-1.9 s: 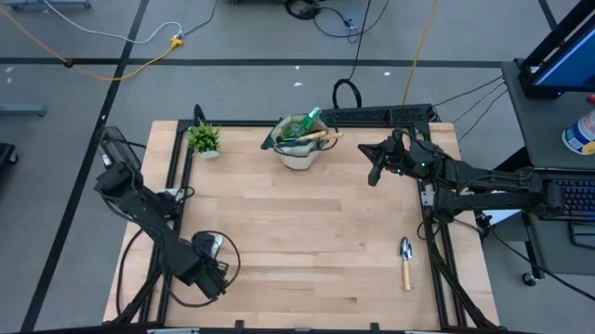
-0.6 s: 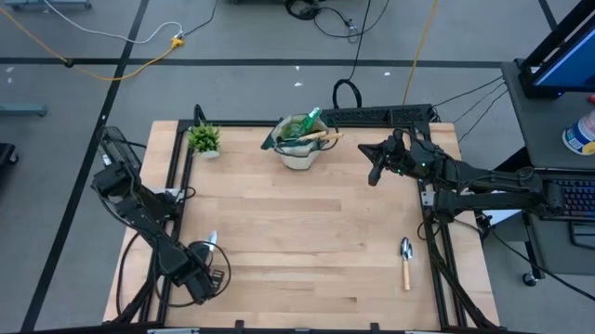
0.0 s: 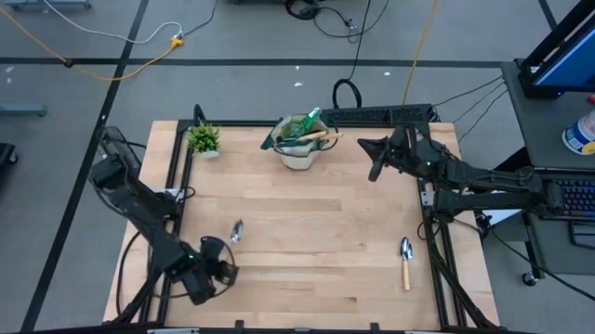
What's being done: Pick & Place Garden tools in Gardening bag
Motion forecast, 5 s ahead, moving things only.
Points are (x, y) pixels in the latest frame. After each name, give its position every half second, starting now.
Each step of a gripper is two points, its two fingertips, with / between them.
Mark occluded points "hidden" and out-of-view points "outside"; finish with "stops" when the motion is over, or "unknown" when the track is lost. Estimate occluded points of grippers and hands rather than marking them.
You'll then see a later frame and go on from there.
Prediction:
narrow trowel with wooden handle: (229, 249) (259, 214) (276, 184) (293, 154) (307, 139) (316, 136) stops
robot's left gripper: (223, 266)/(226, 267) (256, 240)/(258, 242) (288, 205)/(289, 205) (299, 175)/(300, 174) (315, 159)/(314, 157) (320, 162)/(320, 159) (320, 163)/(320, 160) (321, 166)/(321, 162) (321, 170)/(321, 166) (319, 163)/(320, 159) (319, 158)/(320, 154)
robot's right gripper: (360, 139)/(360, 139) (348, 146)/(348, 146) (333, 157)/(333, 157) (335, 148)/(335, 148) (325, 150)/(328, 142) (320, 139)/(326, 129) (318, 144)/(323, 134) (316, 150)/(321, 139) (303, 153)/(307, 142) (306, 145)/(308, 139) (308, 142)/(309, 139)

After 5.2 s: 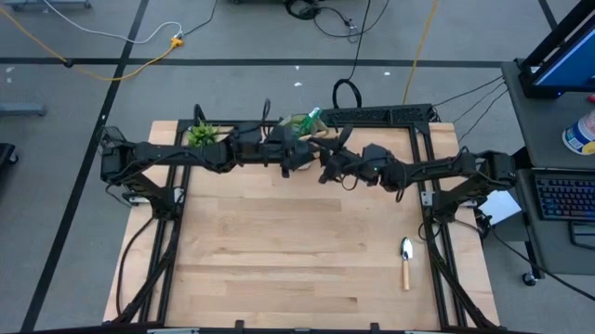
narrow trowel with wooden handle: (314, 138) (321, 131) (325, 118) (323, 115) (304, 120) (296, 124) (292, 127) (294, 128) (298, 129) stops
robot's left gripper: (318, 156)/(320, 149) (314, 151)/(316, 149) (306, 152)/(305, 157) (290, 131)/(291, 140) (266, 135)/(269, 143) (253, 134)/(257, 143) stops
robot's right gripper: (308, 142)/(310, 138) (316, 125)/(318, 121) (322, 114)/(323, 111) (322, 110)/(323, 108) (298, 116)/(299, 114) (289, 122)/(290, 120) (287, 127)/(288, 124) (287, 125)/(289, 120) (289, 121)/(293, 112) (289, 120)/(293, 111) (297, 118)/(301, 108)

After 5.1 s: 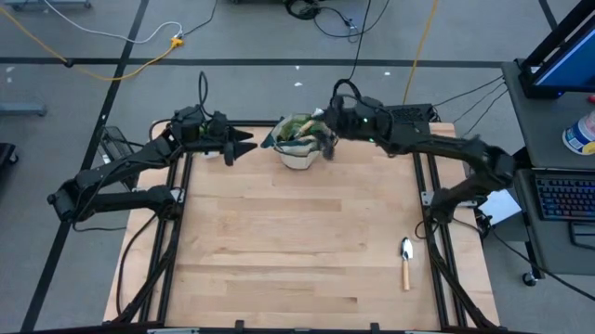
robot's left gripper: (254, 136)/(257, 145) (254, 139)/(257, 147) (253, 146)/(256, 157) stops
robot's right gripper: (303, 127)/(306, 116) (343, 167)/(344, 156) (378, 209)/(379, 199) (415, 247)/(410, 238) (414, 266)/(406, 259) (410, 265)/(402, 258) (411, 270)/(402, 264) (409, 277)/(400, 273) stops

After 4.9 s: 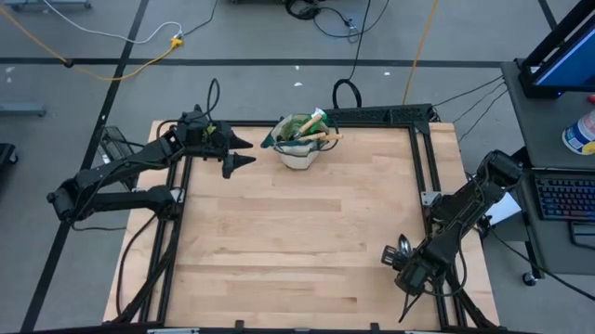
wide trowel with wooden handle: (407, 261) (407, 261) (410, 260) (407, 254) (388, 227) (360, 184) (332, 141) (311, 123) (295, 120) (287, 118) (283, 124)
robot's left gripper: (253, 146)/(256, 159) (253, 146)/(256, 159) (253, 146)/(256, 159) (253, 146)/(256, 159) (253, 147)/(256, 159) (253, 146)/(256, 158) (253, 147)/(257, 156) (259, 122)/(260, 132) (255, 115)/(260, 123) (254, 114)/(260, 123) (274, 123)/(281, 136)
robot's right gripper: (411, 275)/(401, 271) (414, 271)/(404, 267) (409, 274)/(400, 270) (398, 265)/(395, 263) (364, 236)/(363, 233) (307, 178)/(308, 174) (313, 130)/(315, 128) (327, 105)/(328, 103) (301, 113)/(301, 109) (288, 110)/(288, 106) (279, 120)/(280, 117)

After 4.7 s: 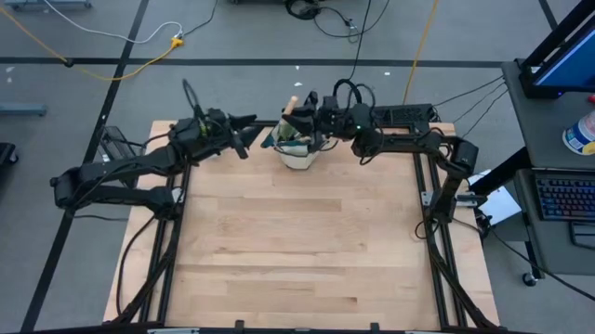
wide trowel with wooden handle: (285, 118) (281, 127) (279, 134) (277, 140) (277, 143) (276, 148) (273, 151) (269, 153) (269, 156) stops
robot's left gripper: (257, 115)/(264, 125) (276, 124)/(284, 137) (280, 124)/(288, 138) (285, 128)/(291, 141) (289, 138)/(290, 141) (289, 142)/(290, 144) (286, 152)/(287, 155) (280, 157)/(279, 159) (280, 162)/(280, 163) (286, 166)/(286, 168) (285, 163)/(284, 164)
robot's right gripper: (286, 113)/(285, 109) (279, 121)/(280, 117) (277, 125)/(278, 122) (275, 132)/(275, 129) (274, 135)/(274, 131) (274, 136)/(274, 131) (274, 138)/(274, 130) (275, 135)/(276, 123) (275, 135)/(276, 124) (275, 136)/(275, 128) (275, 136)/(275, 130)

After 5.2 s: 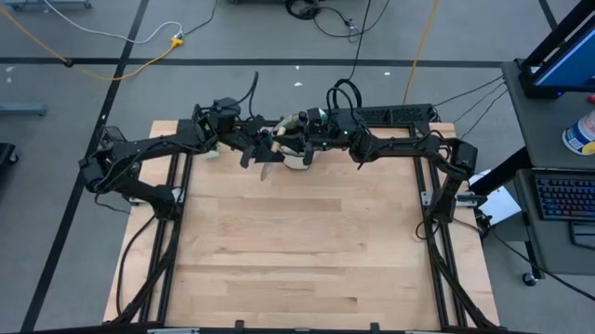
wide trowel with wooden handle: (273, 154) (272, 146) (277, 128) (287, 125) (291, 126) (291, 128) stops
robot's left gripper: (284, 159)/(283, 161) (284, 154)/(283, 156) (275, 125)/(275, 131) (265, 114)/(265, 119) (265, 114)/(266, 120) (270, 120)/(270, 126) (273, 122)/(274, 128) stops
robot's right gripper: (275, 135)/(275, 131) (277, 127)/(277, 124) (282, 113)/(284, 111) (293, 106)/(296, 104) (295, 110)/(298, 108) (295, 112)/(298, 111) (295, 118)/(297, 116) (294, 119)/(298, 116) (292, 118)/(299, 113) (294, 113)/(302, 107) (296, 105)/(305, 99)

